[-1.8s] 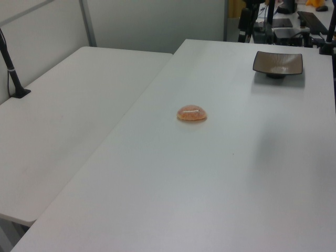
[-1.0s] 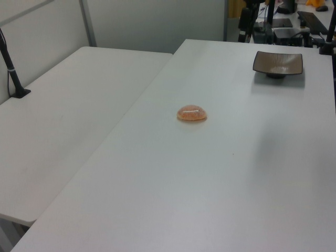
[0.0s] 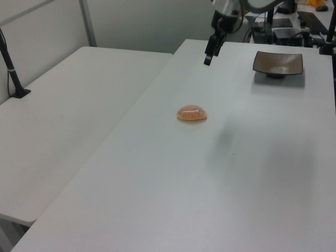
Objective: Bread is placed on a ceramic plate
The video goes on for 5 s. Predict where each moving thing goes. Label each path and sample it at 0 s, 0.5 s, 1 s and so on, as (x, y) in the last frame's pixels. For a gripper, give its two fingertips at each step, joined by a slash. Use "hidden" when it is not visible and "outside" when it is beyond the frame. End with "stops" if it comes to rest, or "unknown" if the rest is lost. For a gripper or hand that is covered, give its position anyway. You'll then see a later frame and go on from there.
bread roll: (192, 113) (192, 113) (192, 113) (192, 113) (192, 113) (192, 113) (191, 113) (190, 105) (199, 82) (221, 53) (248, 39)
gripper: (215, 57)/(207, 65) (204, 74)/(197, 84) (198, 91)/(192, 102) (197, 101)/(191, 113) (197, 107)/(191, 120) (196, 107)/(191, 120) (193, 113)/(191, 119) (191, 111)/(189, 114) (195, 83)/(194, 86) (222, 57)/(220, 60) (249, 43)/(247, 46)

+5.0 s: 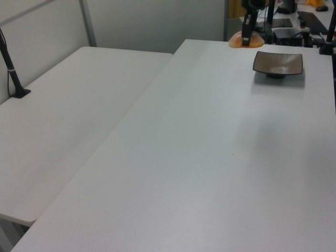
bread roll: (246, 40) (266, 29) (284, 34) (282, 47) (279, 59) (278, 64) stops
gripper: (247, 44)/(246, 47) (266, 32)/(266, 35) (285, 36)/(285, 38) (281, 52)/(281, 54) (280, 62)/(280, 65) (279, 62)/(278, 69) (279, 50)/(277, 60) (271, 26)/(267, 35) (270, 8)/(260, 14) (264, 15)/(253, 20) (257, 31)/(249, 38)

